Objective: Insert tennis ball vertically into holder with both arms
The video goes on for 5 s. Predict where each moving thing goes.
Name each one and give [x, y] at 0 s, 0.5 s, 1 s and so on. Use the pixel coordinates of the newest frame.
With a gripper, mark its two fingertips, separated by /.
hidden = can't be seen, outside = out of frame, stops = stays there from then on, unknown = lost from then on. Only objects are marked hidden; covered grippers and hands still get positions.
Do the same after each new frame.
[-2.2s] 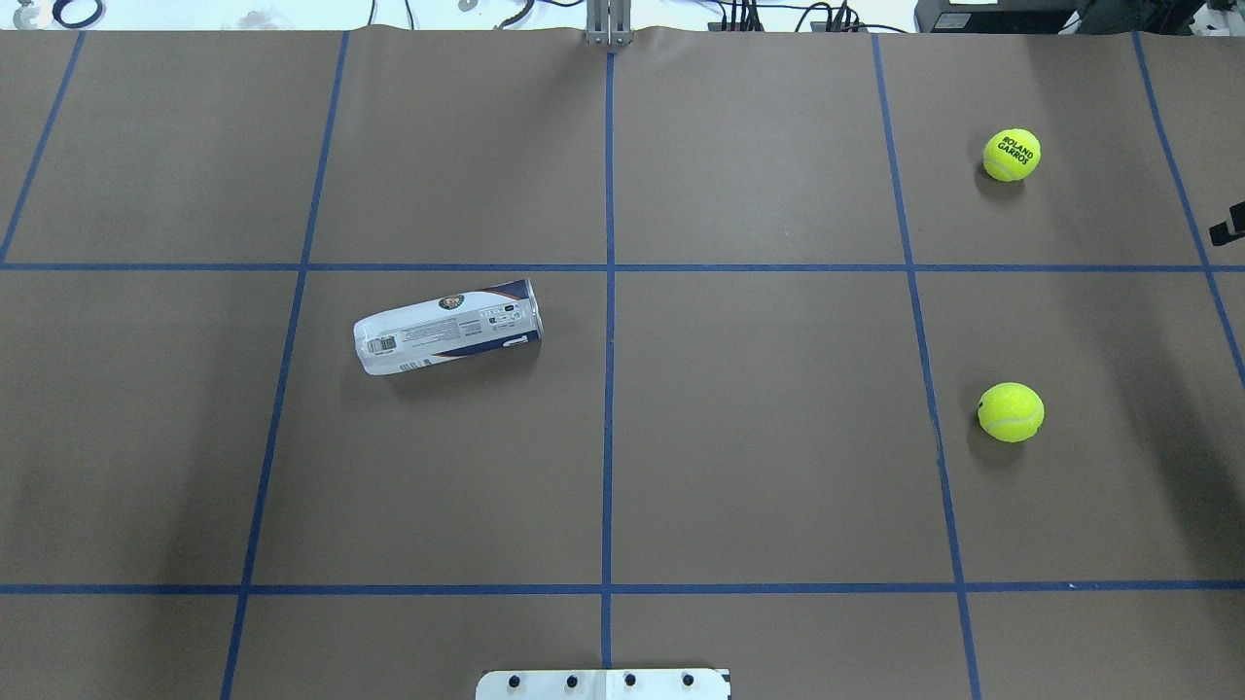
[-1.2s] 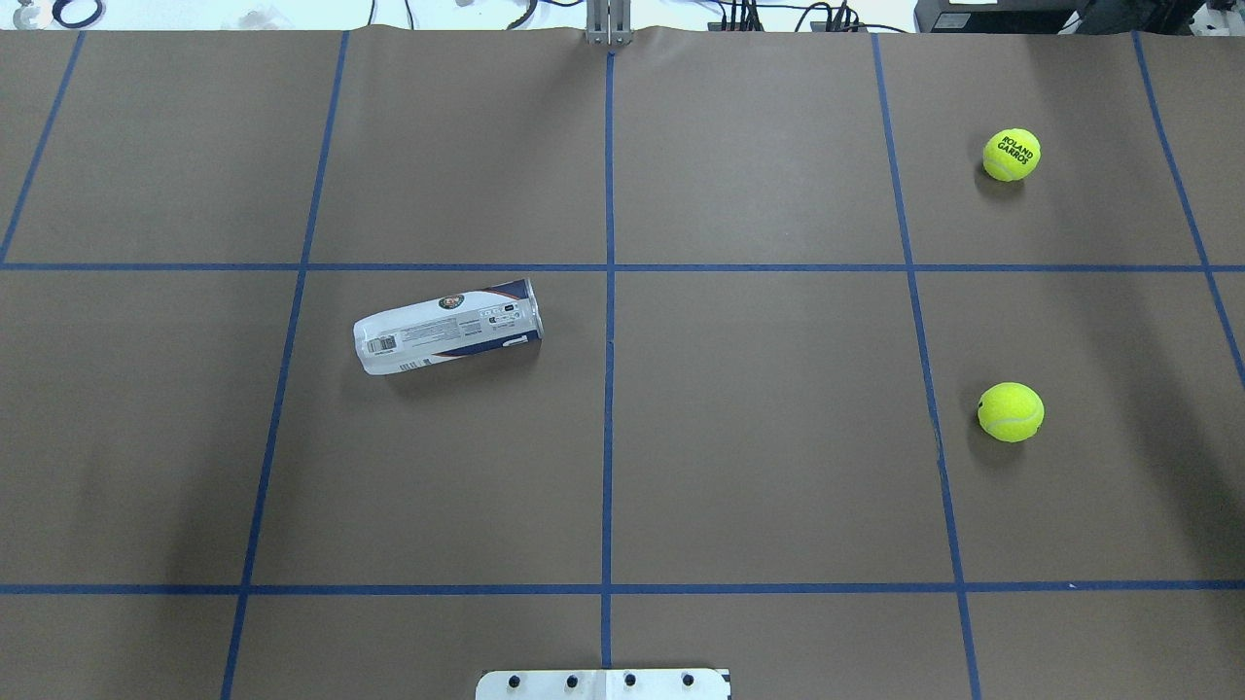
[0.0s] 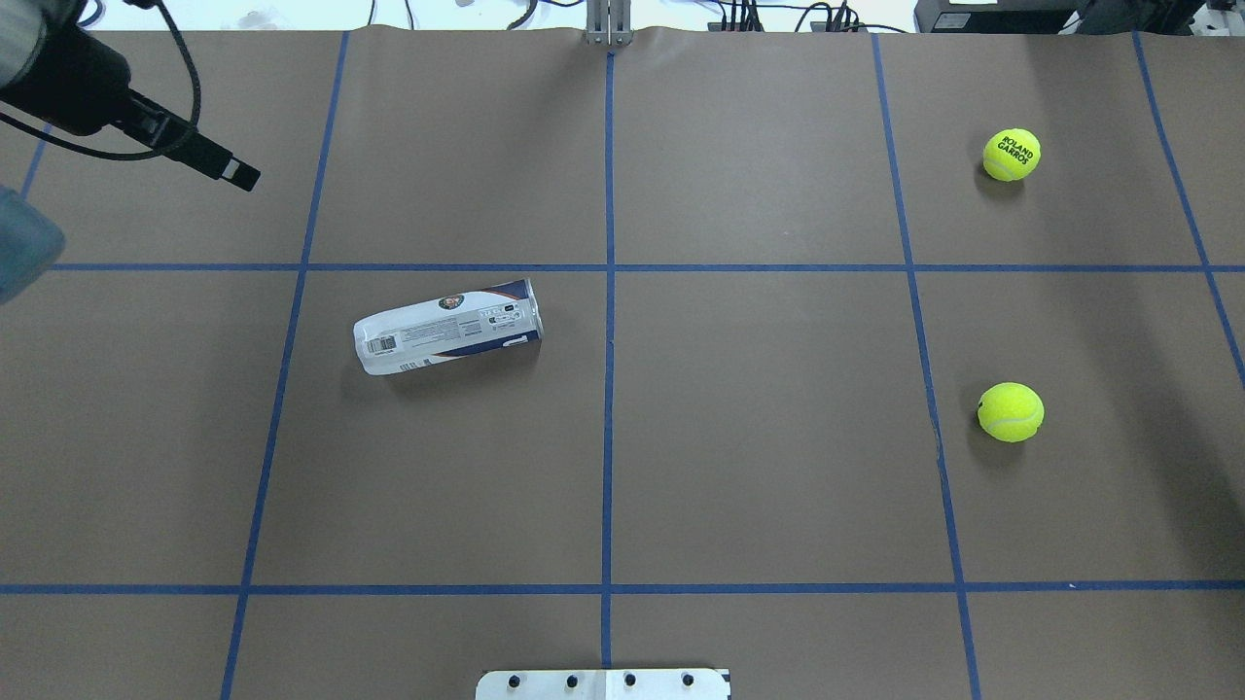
clear tennis ball can: [447, 327] [447, 327] [447, 327] [447, 327] [447, 327] [447, 327] [448, 327] [452, 326] [455, 323] [462, 306] [482, 218]
robot's left gripper: [210, 156]/[256, 186] [327, 182]/[371, 221] [436, 212]/[467, 267] [485, 241]/[513, 297] [513, 262]/[535, 314] [520, 270]/[538, 330] [520, 279]/[539, 343] [522, 283]/[540, 346] [519, 282]/[536, 345] [537, 267]/[552, 322] [546, 135]/[579, 195]
robot's right gripper: outside outside [1226, 230]/outside [1217, 234]/outside [1211, 237]/outside [1210, 238]/outside [1210, 238]/outside [1208, 239]/outside stops

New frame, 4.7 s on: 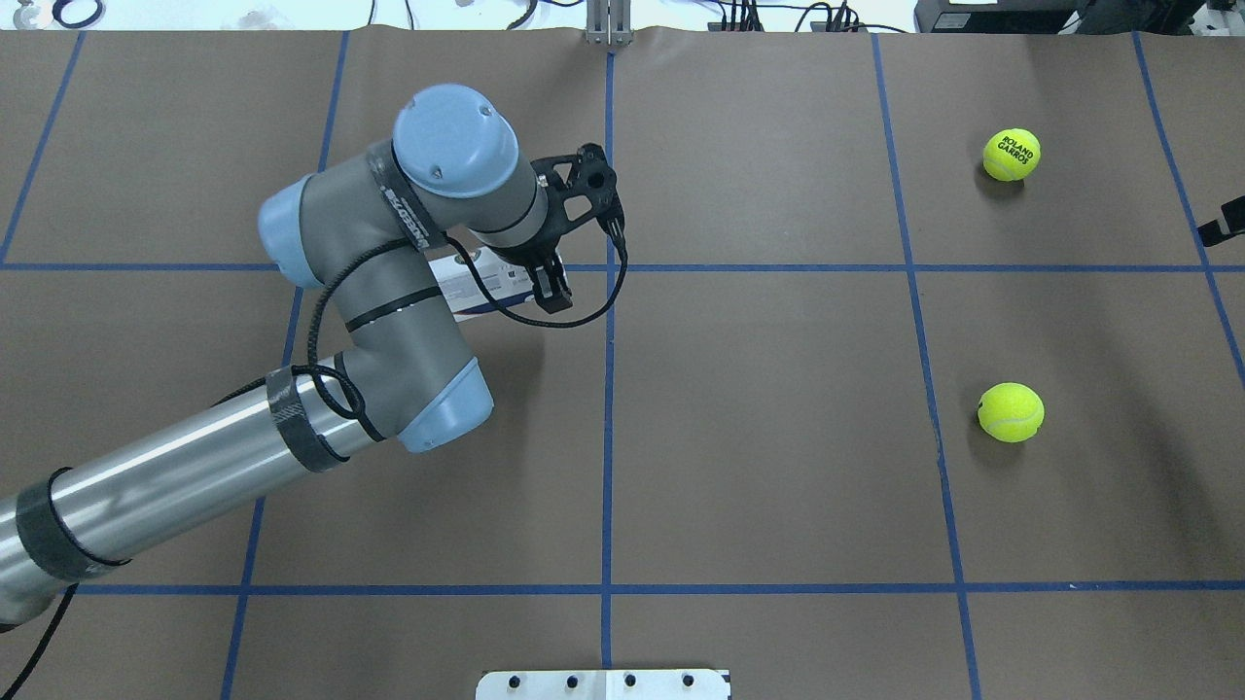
clear tennis ball can: [469, 286] [494, 195] [538, 179] [576, 209] [598, 273] [605, 307] [604, 322] [603, 338] stops
robot's left gripper: [544, 223]/[563, 280] [538, 98]/[579, 155] [523, 34]/[576, 74] [562, 118]/[608, 158] [579, 187]/[623, 228] [585, 235]/[628, 283] [581, 262]/[625, 312] stops
robot's right gripper: [1203, 237]/outside [1197, 234]/outside [1165, 228]/[1234, 227] [1145, 228]/[1214, 230] [1135, 227]/[1204, 228] [1115, 235]/[1185, 237] [1079, 265]/[1151, 267] [1011, 338]/[1084, 339] [985, 385]/[1058, 383] [978, 402]/[1050, 398] [975, 410]/[1042, 406]

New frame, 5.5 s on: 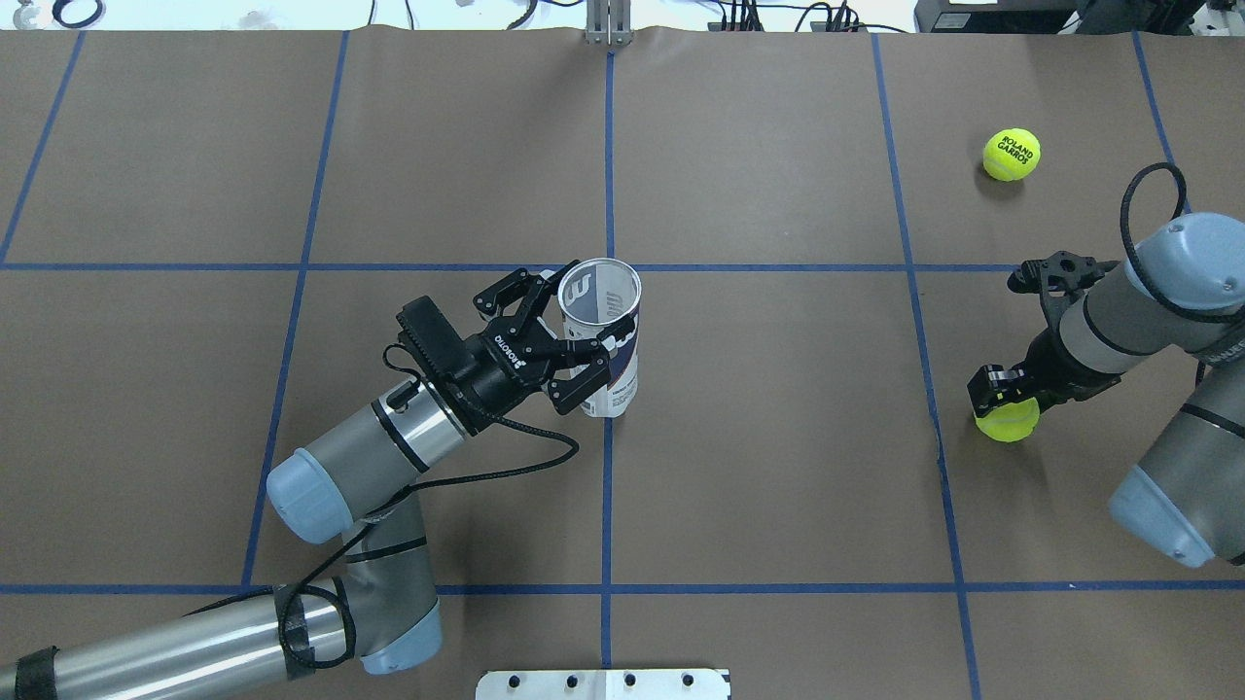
clear tennis ball can: [603, 340] [605, 338] [612, 341] [620, 344] [624, 348] stops
plain yellow tennis ball: [1008, 412] [912, 310] [807, 276] [700, 250] [630, 248] [619, 268] [614, 278] [619, 282] [628, 287] [628, 298] [625, 303]
robot's left gripper: [586, 268]/[632, 316] [587, 268]/[633, 316] [592, 269]/[638, 317] [603, 272]/[649, 321] [610, 277]/[656, 327] stops
robot's right gripper: [966, 403]/[1016, 400] [873, 291]/[926, 301] [749, 189]/[809, 219] [649, 189]/[714, 226] [594, 235]/[659, 270] [587, 252]/[650, 285] [583, 261]/[645, 292] [588, 266]/[649, 296] [599, 271]/[659, 300] [595, 264]/[670, 300] [588, 262]/[674, 303]

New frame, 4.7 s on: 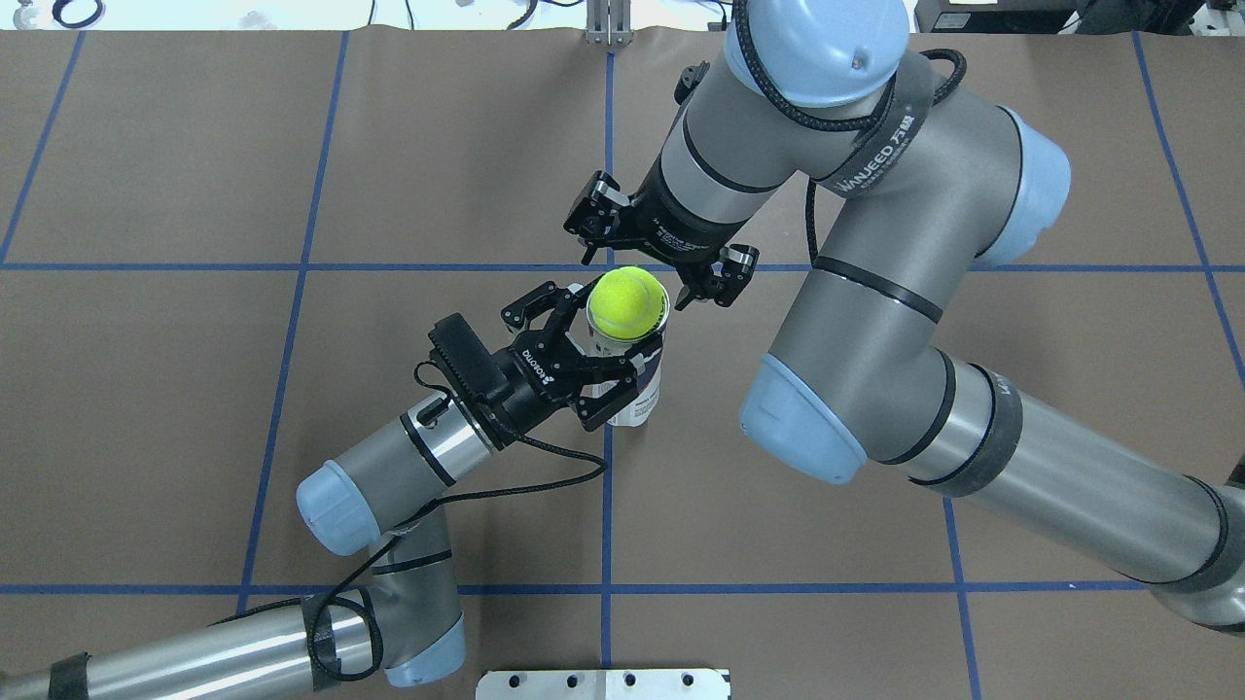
clear tennis ball can: [626, 352] [625, 354] [623, 354] [615, 367] [622, 366] [624, 367] [630, 373] [634, 377] [636, 379] [632, 369] [626, 360]
plain yellow tennis ball: [626, 303] [625, 303] [621, 305] [624, 405] [628, 412] [630, 412] [633, 415] [636, 417] [638, 419] [632, 403] [624, 391]
robot's left gripper: [613, 282]/[659, 333] [610, 283]/[656, 334] [608, 284]/[654, 335] [592, 279]/[646, 334] [590, 280]/[645, 335] [595, 286]/[646, 337] [606, 301]/[655, 353] [616, 313]/[664, 366] [617, 313]/[666, 368] [614, 308]/[663, 366] [609, 301]/[658, 360]
robot's right gripper: [590, 261]/[675, 302] [588, 262]/[673, 303] [591, 264]/[676, 304] [609, 266]/[693, 306] [684, 242]/[767, 280] [737, 226]/[819, 259] [784, 201]/[865, 234] [854, 179]/[935, 204] [911, 156]/[990, 175] [938, 132]/[1016, 151] [969, 145]/[1046, 159]

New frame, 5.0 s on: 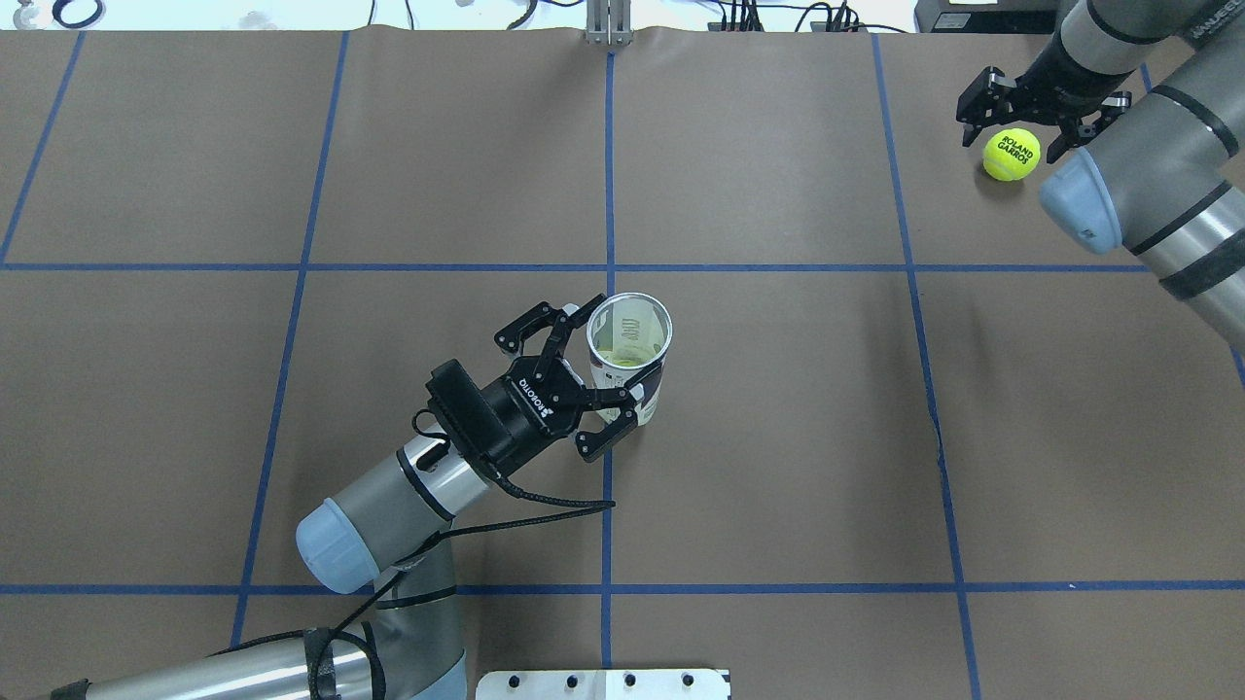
yellow tennis ball with black lettering: [1012, 156] [1012, 156] [1012, 156] [1012, 156] [1012, 156] [1011, 155] [995, 147] [924, 132] [773, 209] [652, 286] [619, 322]
robot's right gripper: [966, 143]/[1043, 158] [1006, 156]/[1081, 165] [997, 143]/[1069, 154] [993, 140]/[1060, 156] [987, 144]/[1051, 162] [982, 147]/[1044, 164] [979, 141]/[1023, 155] [900, 115]/[948, 145] [743, 191]/[793, 234] [598, 272]/[654, 320] [586, 304]/[640, 350]

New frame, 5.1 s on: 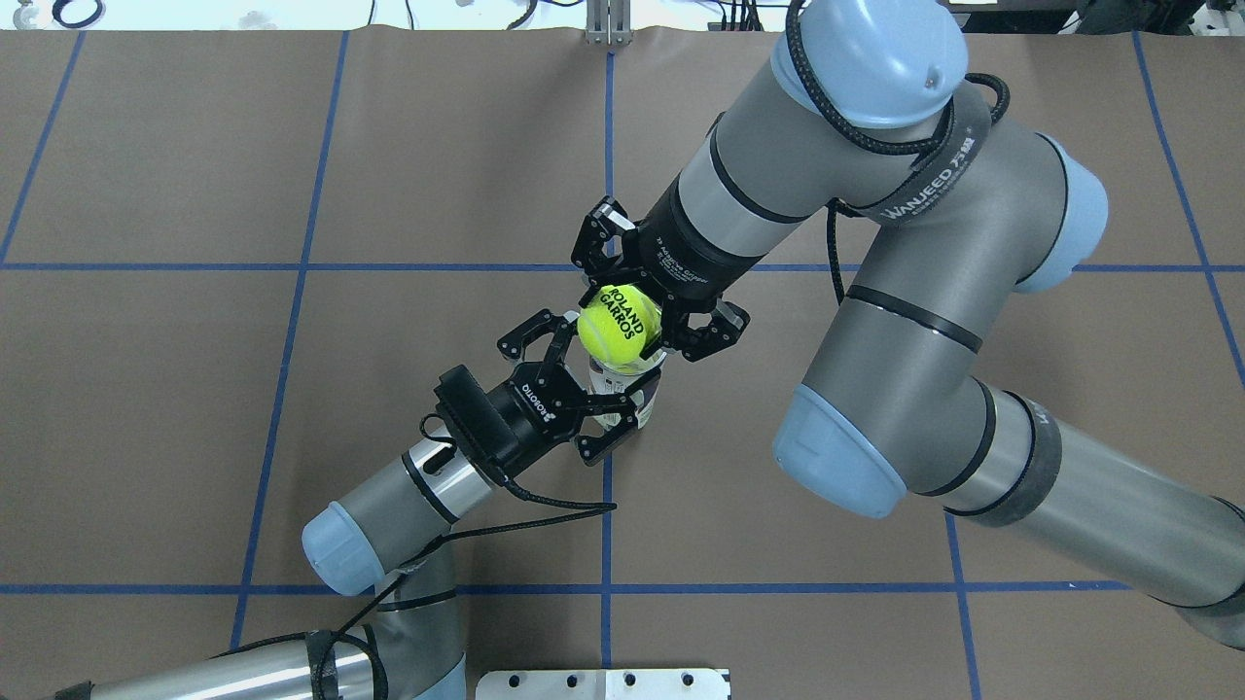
yellow tennis ball with black lettering: [621, 325] [629, 325] [627, 340] [619, 364] stops
robot's left gripper: [609, 309]/[657, 367] [609, 308]/[658, 366] [608, 308]/[658, 368] [607, 308]/[659, 369] [605, 297]/[661, 362] [537, 254]/[602, 326] [285, 179]/[372, 226] [178, 129]/[266, 159] [40, 84]/[124, 106] outside/[25, 163] outside
robot's right gripper: [589, 305]/[643, 350] [602, 305]/[654, 348] [607, 306]/[660, 349] [600, 291]/[674, 352] [620, 258]/[692, 321] [712, 205]/[784, 263] [825, 165]/[898, 209] [948, 117]/[1025, 142] [1047, 114]/[1127, 126] [1126, 142]/[1206, 138] [1180, 172]/outside

